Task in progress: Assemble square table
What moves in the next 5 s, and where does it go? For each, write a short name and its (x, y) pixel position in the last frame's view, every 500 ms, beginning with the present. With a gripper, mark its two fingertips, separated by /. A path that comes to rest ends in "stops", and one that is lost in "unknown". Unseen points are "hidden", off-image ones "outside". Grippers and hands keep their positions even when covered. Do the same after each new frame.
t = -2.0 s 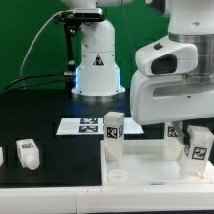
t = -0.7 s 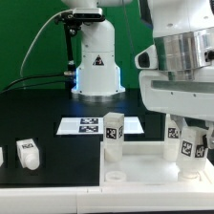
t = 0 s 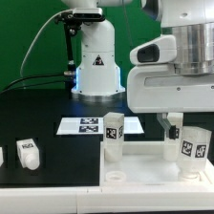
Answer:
gripper: (177, 138)/outside (174, 144)/(209, 137) (183, 142)/(201, 139) (187, 141)/(206, 143) (188, 140)/(205, 145) (174, 142)/outside (174, 146)/(210, 140) (183, 144)/(201, 142) (186, 142)/(203, 145) (188, 141)/(202, 146) (175, 140)/outside

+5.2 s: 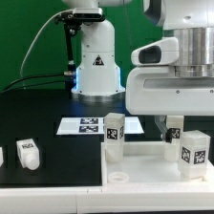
gripper: (174, 141)/outside (172, 144)/(212, 140) (184, 142)/(204, 143) (192, 141)/(204, 145) (187, 139)/(207, 147) (175, 142)/outside (169, 149)/(210, 145) (180, 147)/(200, 147) (181, 144)/(194, 148) (183, 142)/(188, 148) (191, 141)/(191, 147)

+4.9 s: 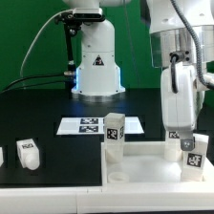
gripper: (191, 141)/(190, 147) (190, 144)/(212, 155) (175, 146)/outside (185, 148)/(207, 150) (189, 146)/(199, 152) (193, 146)/(193, 153) (191, 142)/(190, 154) (170, 127)/(170, 138) (154, 125)/(159, 134) (121, 118)/(141, 123) (68, 124)/(101, 125)

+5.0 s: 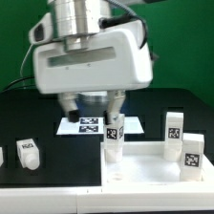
white table leg: (28, 154) (28, 154) (28, 154) (28, 154) (28, 154) (28, 154) (28, 154) (32, 153) (38, 147) (36, 128) (34, 126)
gripper: (68, 124)/(101, 125) (55, 127)/(91, 127) (36, 134)/(55, 139) (16, 138)/(48, 140) (8, 141)/(48, 141) (17, 149)/(53, 142) (19, 154)/(54, 146) (27, 157)/(52, 151) (33, 147)/(47, 143) (32, 133)/(43, 127) (38, 128)/(40, 122)

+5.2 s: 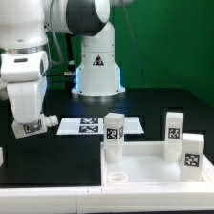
white table leg: (34, 126) (39, 127) (49, 131) (54, 134) (52, 136) stops
gripper: (36, 128)/(37, 121) (56, 127)/(49, 123) (54, 128)/(43, 125) (62, 134)/(50, 131) (66, 133)/(40, 127) (55, 125)/(36, 113) (39, 127)/(38, 110) (31, 129)/(46, 113) (26, 129)/(58, 122) (32, 129)/(65, 125) (31, 129)/(64, 125)

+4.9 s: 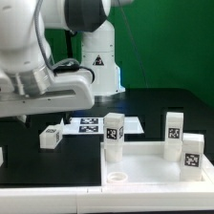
white table leg: (52, 136) (52, 136) (52, 136) (51, 134) (51, 131) (50, 128) (53, 125) (55, 118) (63, 118) (89, 115) (110, 113)
gripper: (31, 127)/(63, 124) (34, 128)/(65, 126) (32, 131)/(62, 131) (35, 132)/(63, 134) (40, 134)/(61, 135) (43, 128)/(56, 128) (42, 129)/(56, 128) (46, 113)/(62, 111) (67, 103)/(85, 101) (60, 104)/(78, 104) (96, 103)/(116, 102)

